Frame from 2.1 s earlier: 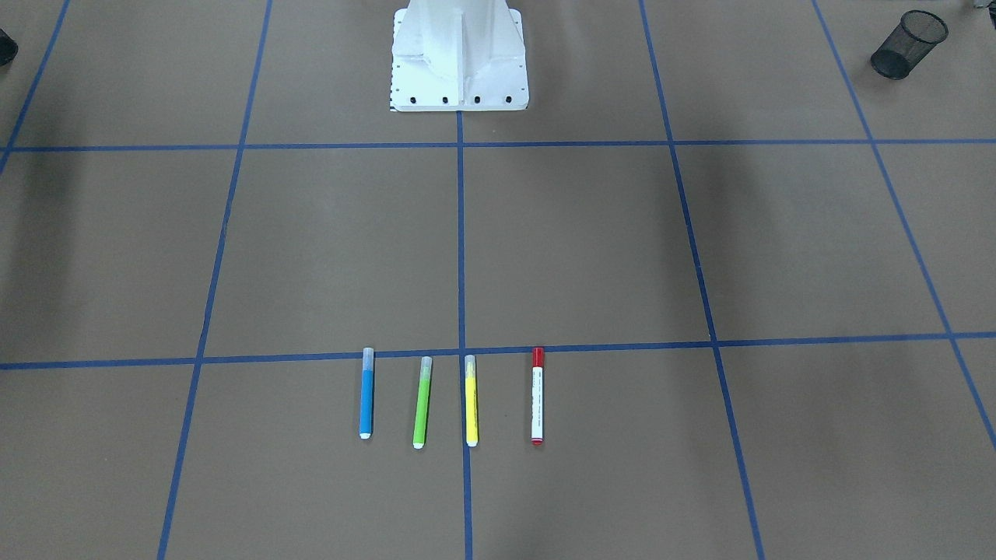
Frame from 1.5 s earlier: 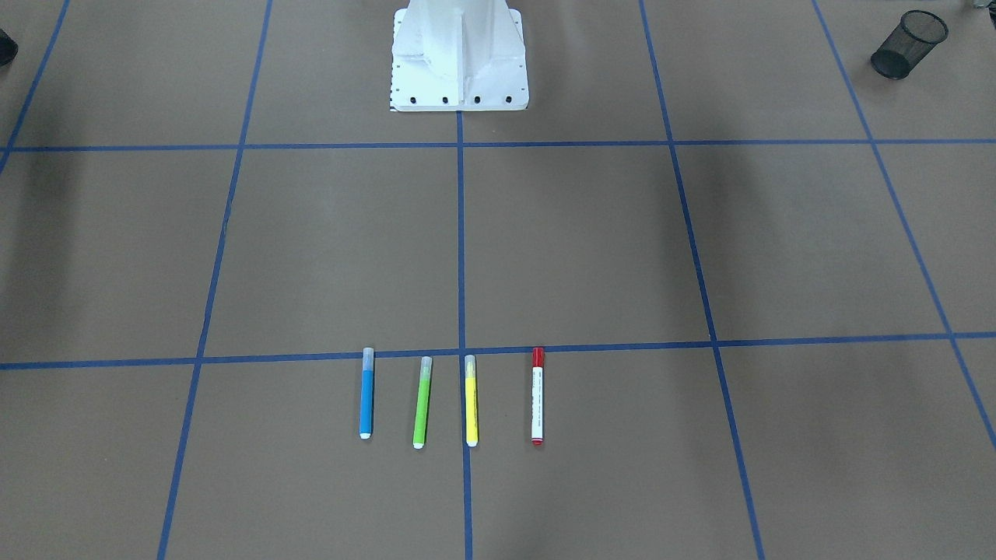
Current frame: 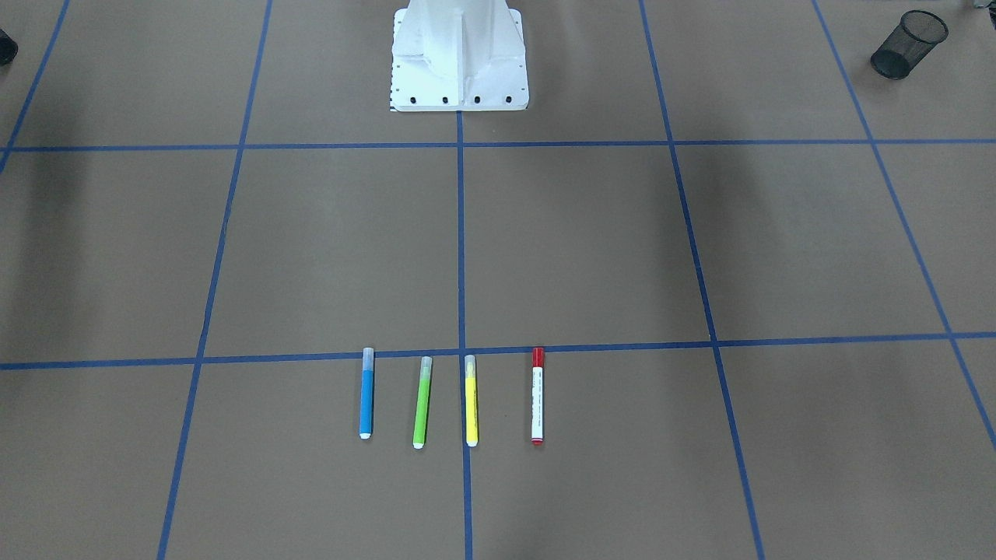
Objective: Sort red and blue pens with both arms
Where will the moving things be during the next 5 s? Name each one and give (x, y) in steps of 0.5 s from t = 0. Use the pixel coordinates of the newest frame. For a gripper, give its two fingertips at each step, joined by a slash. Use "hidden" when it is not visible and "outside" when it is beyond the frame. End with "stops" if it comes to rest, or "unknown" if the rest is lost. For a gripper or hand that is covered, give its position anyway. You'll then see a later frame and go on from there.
robot's left gripper: outside outside outside/(934, 257) (829, 318)/(764, 302) (686, 347)/(623, 333) (596, 367)/(535, 361) (578, 382)/(522, 375) (554, 372)/(506, 366) (547, 371)/(510, 367) stops
robot's right gripper: outside outside outside outside (67, 362)/outside (160, 370)/(88, 371) (181, 368)/(109, 371) stops

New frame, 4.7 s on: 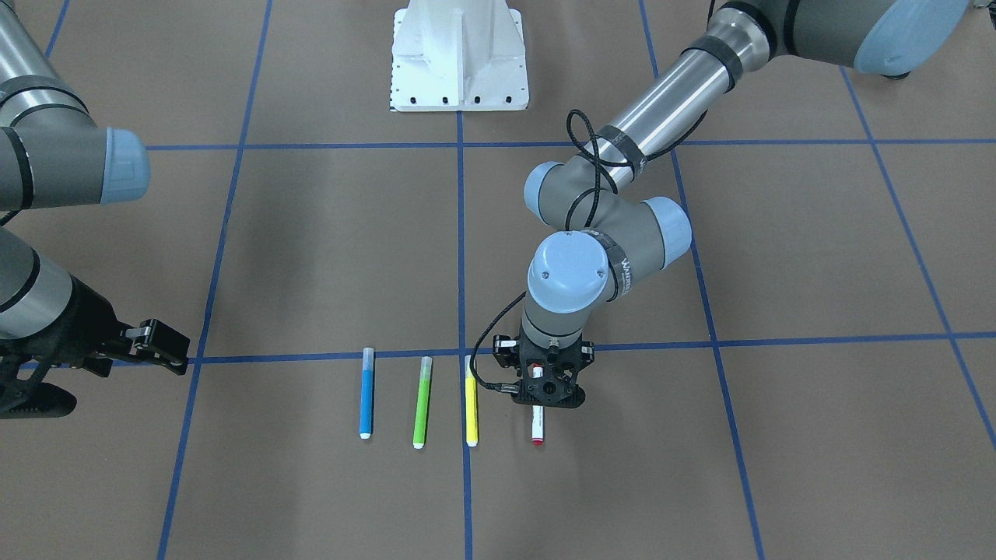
red and white pen: (537, 397) (537, 397) (538, 397) (551, 403) (563, 409) (590, 409) (649, 394) (708, 378) (721, 374) stops
robot's left gripper: (547, 371)/(516, 368) (546, 370)/(518, 367) (544, 368)/(520, 366) (533, 368)/(523, 367) (543, 373)/(532, 373) (586, 372)/(574, 372) (673, 344)/(662, 345) (704, 343)/(693, 344) stops
robot's right gripper: (183, 368)/(112, 371) (183, 368)/(112, 371) (182, 368)/(111, 371) (181, 368)/(110, 371) (184, 367)/(113, 371) (228, 366)/(159, 367) (308, 378)/(241, 380) (360, 373)/(296, 377) (386, 367)/(329, 373) (386, 372)/(335, 378) (378, 374)/(348, 377)

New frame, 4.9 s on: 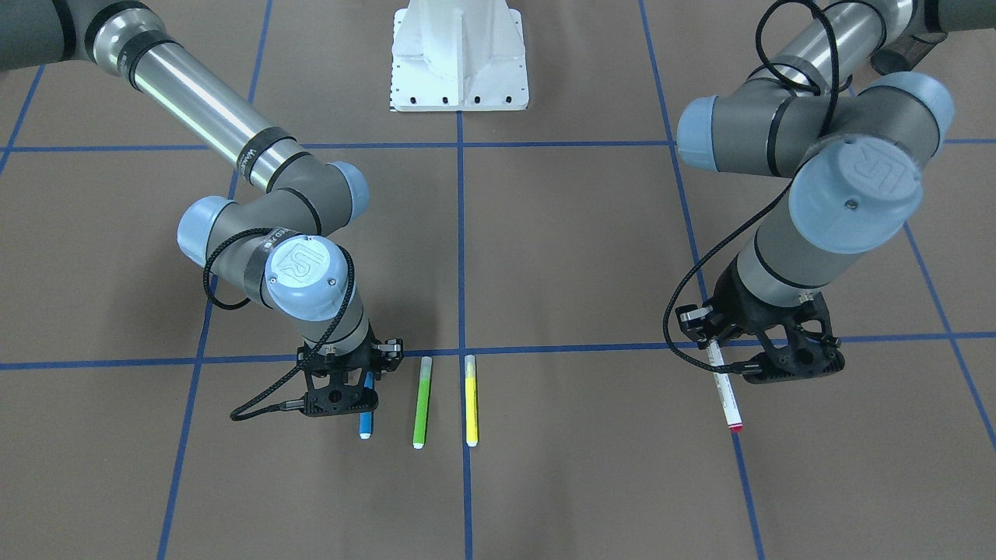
red and white pen: (721, 373) (720, 373) (719, 372) (719, 371) (720, 370) (728, 365) (737, 360) (814, 356) hidden hidden hidden
blue pen: (366, 394) (366, 394) (366, 394) (366, 394) (363, 394) (340, 394) (317, 395) (152, 379) hidden hidden hidden
robot's left gripper: (706, 340)/(694, 341) (706, 340)/(694, 341) (705, 339)/(693, 340) (705, 338)/(693, 339) (705, 337)/(693, 339) (705, 337)/(694, 338) (720, 330)/(708, 331) (787, 324)/(775, 324) (920, 305)/(905, 304) (993, 271)/(977, 269) (994, 248)/(980, 247)
robot's right gripper: (377, 375)/(347, 378) (380, 374)/(350, 377) (383, 373)/(354, 376) (382, 373)/(354, 376) (379, 373)/(357, 375) (375, 377)/(365, 378) (331, 373)/(319, 375) (166, 359)/(152, 361) outside outside outside

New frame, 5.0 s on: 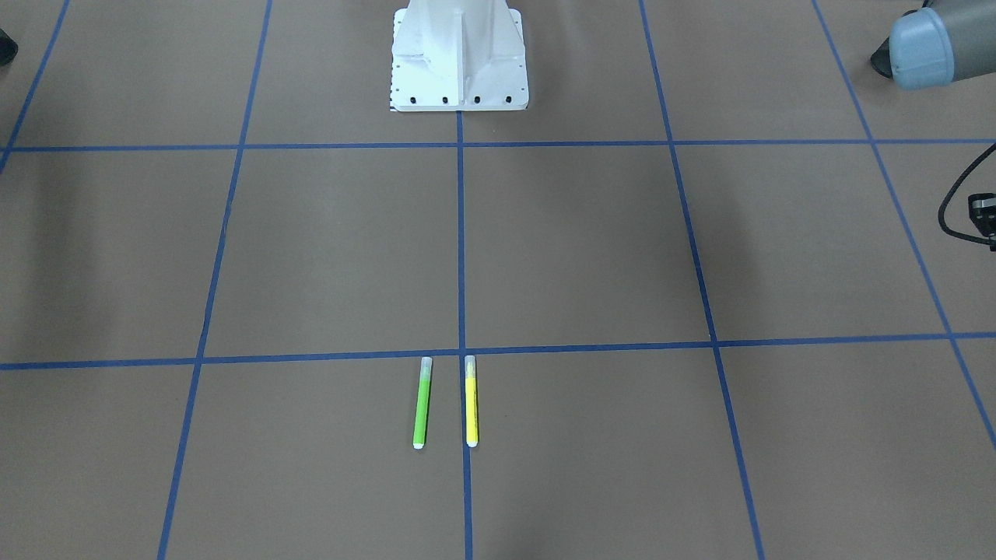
robot's left gripper: (994, 249)/(980, 248) (994, 231)/(979, 230) (994, 223)/(979, 222) (994, 220)/(977, 218) (993, 213)/(977, 212) (993, 212)/(977, 210) (993, 209)/(976, 208) (992, 194)/(976, 193) outside/(985, 162) outside/(994, 103) (968, 44)/(960, 47)

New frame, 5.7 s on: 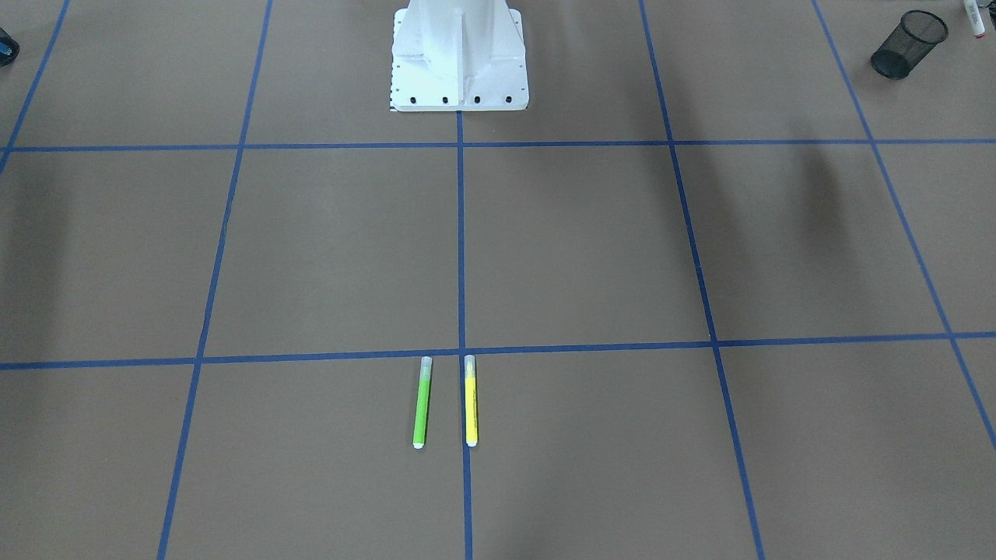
red and white pen: (971, 8) (954, 6) (936, 4) (923, 12) (915, 28) (909, 40) stops
robot's left gripper: outside outside outside outside outside/(919, 0) outside/(975, 11) outside outside outside outside outside

